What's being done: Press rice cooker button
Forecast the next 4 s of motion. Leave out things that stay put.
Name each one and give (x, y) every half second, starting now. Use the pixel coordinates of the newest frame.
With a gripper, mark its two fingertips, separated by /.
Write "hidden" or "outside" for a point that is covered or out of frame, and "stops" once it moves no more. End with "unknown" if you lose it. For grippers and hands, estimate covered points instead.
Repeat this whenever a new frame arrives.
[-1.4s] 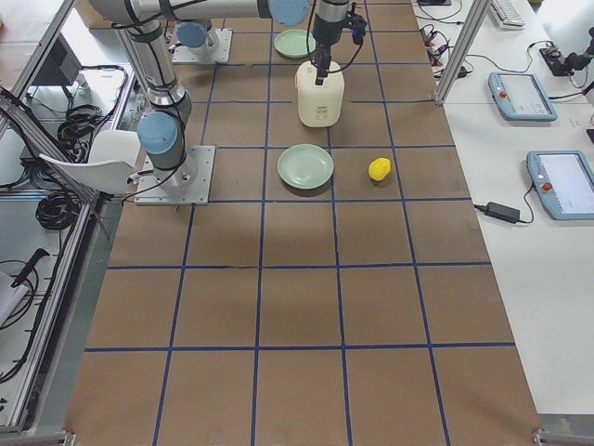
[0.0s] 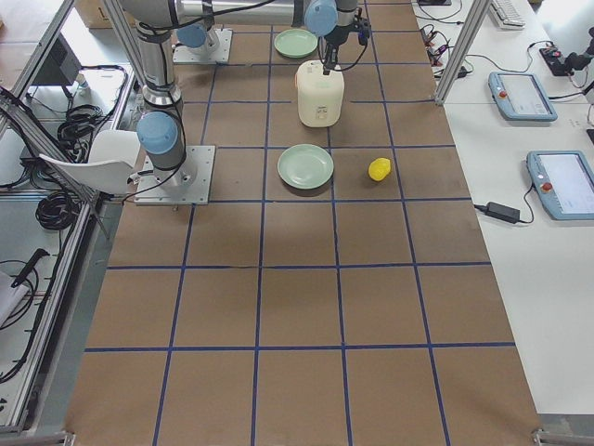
cream rice cooker: (320, 94) (320, 94) (320, 94) (320, 94) (320, 94) (320, 94) (320, 89) (319, 80) (318, 77)
black robot gripper: (326, 74)/(328, 74) (326, 76)/(328, 76) (325, 78)/(326, 78) (323, 81)/(324, 81) (323, 83)/(325, 83) (324, 84)/(326, 84) (327, 76)/(329, 76) (332, 60)/(333, 60) (330, 65)/(332, 65)

